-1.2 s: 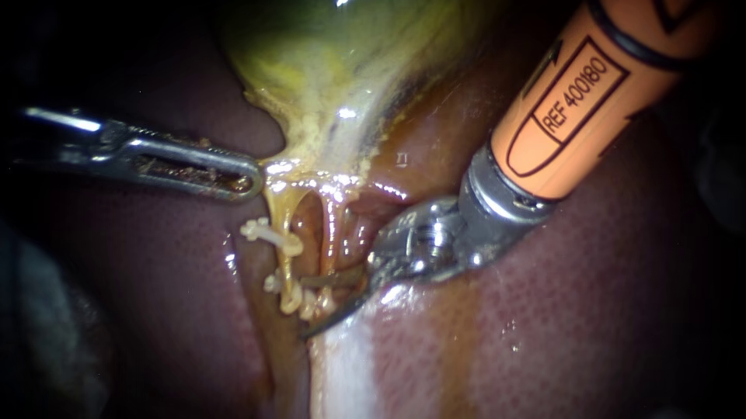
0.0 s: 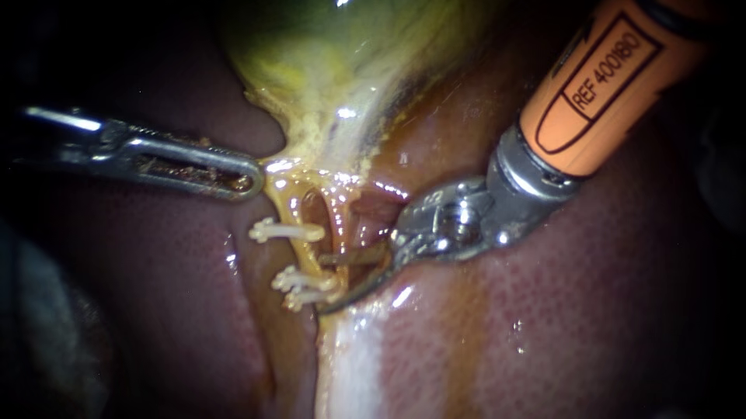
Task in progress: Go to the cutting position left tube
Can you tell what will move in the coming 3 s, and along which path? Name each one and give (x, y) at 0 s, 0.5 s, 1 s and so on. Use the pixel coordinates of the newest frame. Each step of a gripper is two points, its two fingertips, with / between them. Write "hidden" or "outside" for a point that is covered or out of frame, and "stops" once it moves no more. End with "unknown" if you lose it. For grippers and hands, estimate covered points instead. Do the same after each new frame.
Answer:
yellowish tube with white clips: (303, 249) (304, 249) (305, 249) (301, 249) (293, 249) (282, 251) (276, 253)
right gripper: (317, 312)/(318, 260) (311, 301)/(321, 251) (304, 291)/(324, 242) (271, 288)/(292, 240) (240, 282)/(262, 239) (224, 289)/(240, 245) (216, 304)/(218, 258)

